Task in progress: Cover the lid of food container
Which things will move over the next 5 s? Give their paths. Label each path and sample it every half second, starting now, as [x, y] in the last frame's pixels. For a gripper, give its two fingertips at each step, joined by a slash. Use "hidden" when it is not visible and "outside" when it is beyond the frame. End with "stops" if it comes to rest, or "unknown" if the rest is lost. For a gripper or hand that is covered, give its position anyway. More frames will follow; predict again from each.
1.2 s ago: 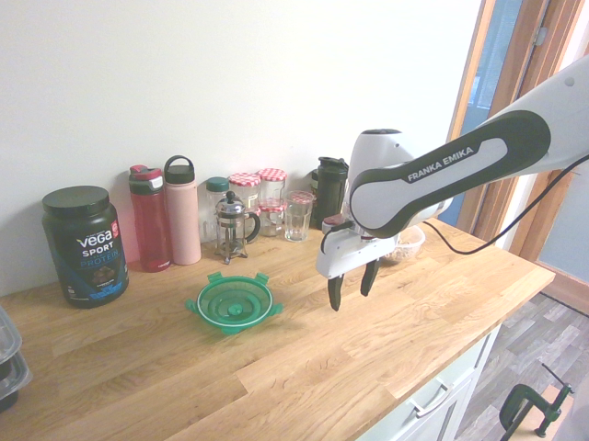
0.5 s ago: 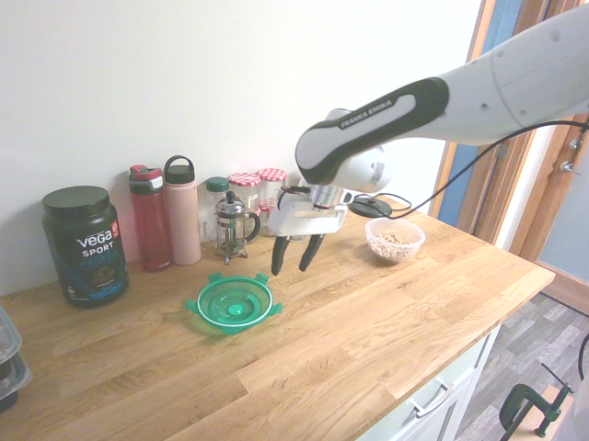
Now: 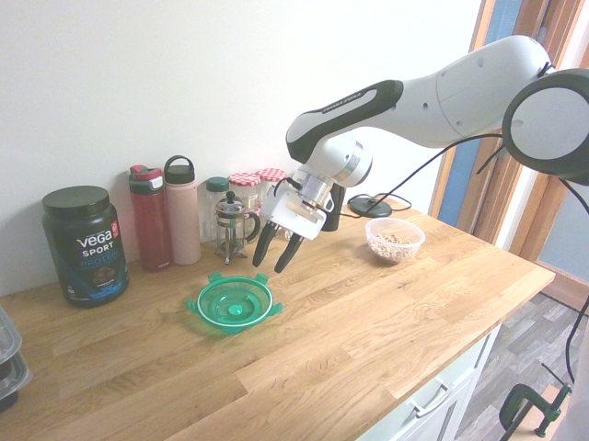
green plastic lid: [234, 303] [234, 303] [232, 304] [229, 305] [227, 306] [233, 292] [266, 256] [319, 225] [373, 177] [405, 174] [423, 181]
robot gripper: [255, 266]/[277, 272] [249, 280]/[271, 290] [237, 288]/[261, 298] [237, 293]/[257, 299] [244, 296]/[254, 299] [253, 284]/[258, 286] [286, 244]/[291, 245] [330, 208]/[336, 205] [380, 158]/[385, 156] [400, 160]/[403, 156] [409, 171]/[410, 167]

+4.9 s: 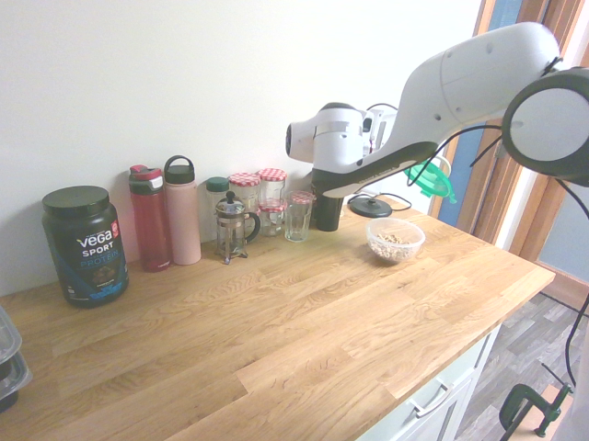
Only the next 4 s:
green plastic lid: [426, 177] [417, 191] [412, 201] [407, 207] [401, 210] [395, 214] [391, 222] [390, 231] [390, 231]
robot gripper: [411, 166]/[413, 163] [402, 181]/[404, 178] [397, 191]/[399, 187] [392, 197]/[395, 193] [386, 204]/[391, 195] [379, 210]/[386, 198] [369, 220]/[381, 202] [354, 228]/[373, 207] [344, 227]/[367, 209]

